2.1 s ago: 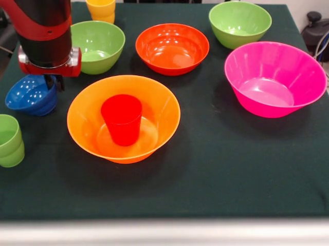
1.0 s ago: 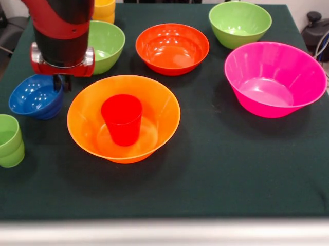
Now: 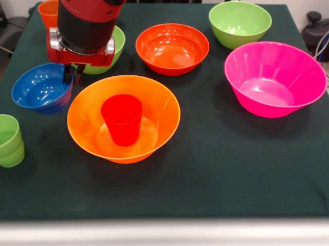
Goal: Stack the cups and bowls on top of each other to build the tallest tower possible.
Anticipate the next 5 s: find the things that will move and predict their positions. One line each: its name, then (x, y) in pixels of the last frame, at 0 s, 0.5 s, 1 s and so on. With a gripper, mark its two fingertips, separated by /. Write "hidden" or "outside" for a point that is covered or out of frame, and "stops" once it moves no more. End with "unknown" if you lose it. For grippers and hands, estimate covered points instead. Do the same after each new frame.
small blue bowl: (43, 88) (32, 82) (25, 72) (31, 68) (39, 63) (49, 59) (67, 61) (74, 57) (75, 59) (86, 72) (116, 83)
gripper: (76, 86)/(76, 86) (67, 82)/(67, 82) (56, 72)/(56, 72) (65, 70)/(65, 70) (75, 62)/(75, 62) (83, 59)/(83, 59) (99, 60)/(99, 60) (109, 56)/(109, 56) (111, 58)/(111, 58) (121, 69)/(121, 69) (146, 78)/(146, 78)

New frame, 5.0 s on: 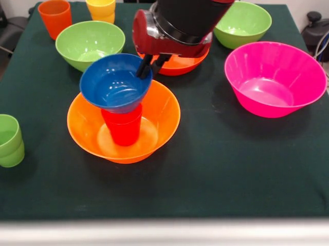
small blue bowl: (116, 83) (134, 83) (121, 78) (115, 76) (116, 77) (117, 80) (117, 81) (115, 81) (115, 82) stops
gripper: (148, 79)/(148, 79) (164, 79)/(164, 79) (152, 75)/(152, 75) (147, 73)/(147, 73) (147, 74)/(147, 74) (148, 78)/(148, 78) (147, 78)/(147, 78) (146, 78)/(146, 78) (145, 79)/(145, 79) stops

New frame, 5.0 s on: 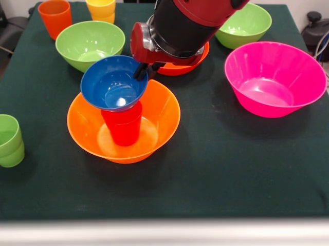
small blue bowl: (115, 84) (116, 87) (117, 90) (119, 95) (119, 97) (108, 97) (106, 97) (107, 97) (110, 98) (120, 105) (121, 108)
gripper: (145, 81)/(145, 81) (145, 85)/(145, 85) (145, 87)/(145, 87) (155, 90)/(134, 90) (153, 89)/(132, 89) (144, 88)/(134, 87) (137, 87)/(137, 87) (137, 87)/(137, 87) (141, 87)/(141, 87) (151, 95)/(151, 95) (156, 102)/(156, 102)

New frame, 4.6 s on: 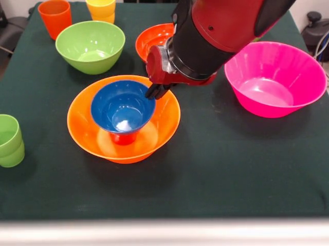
small blue bowl: (123, 107) (120, 109) (112, 107) (105, 104) (105, 100) (116, 98) (131, 97) (124, 89) (110, 73) (106, 68) (117, 73)
gripper: (154, 99)/(154, 99) (153, 102)/(153, 102) (143, 98)/(143, 98) (137, 95)/(137, 95) (136, 90)/(136, 90) (147, 88)/(147, 88) (164, 89)/(164, 89) (155, 80)/(155, 80) (139, 61)/(139, 61) (138, 58)/(138, 58) (152, 62)/(152, 62)

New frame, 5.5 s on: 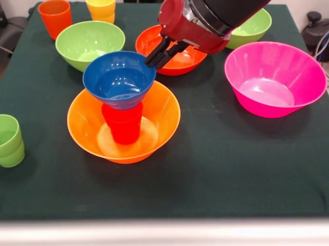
small blue bowl: (120, 79) (110, 84) (106, 84) (108, 85) (110, 85) (113, 86) (115, 86) (114, 90) (112, 96) (114, 95) (120, 97)
gripper: (153, 69)/(153, 69) (144, 73)/(144, 73) (140, 73)/(140, 73) (141, 74)/(141, 74) (143, 75)/(143, 75) (146, 76)/(146, 76) (148, 76)/(148, 76) (149, 76)/(148, 76) (159, 79)/(139, 73) (159, 79)/(139, 73) (156, 78)/(142, 74)

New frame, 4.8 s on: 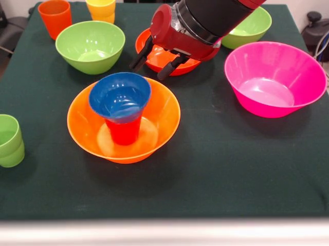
gripper: (159, 79)/(139, 73) (149, 76)/(149, 76) (149, 76)/(149, 76) (159, 79)/(139, 73) (158, 79)/(139, 73) (158, 79)/(138, 73) (158, 79)/(138, 73) (158, 79)/(138, 73) (158, 80)/(139, 74) (158, 85)/(139, 79) (157, 86)/(139, 82)

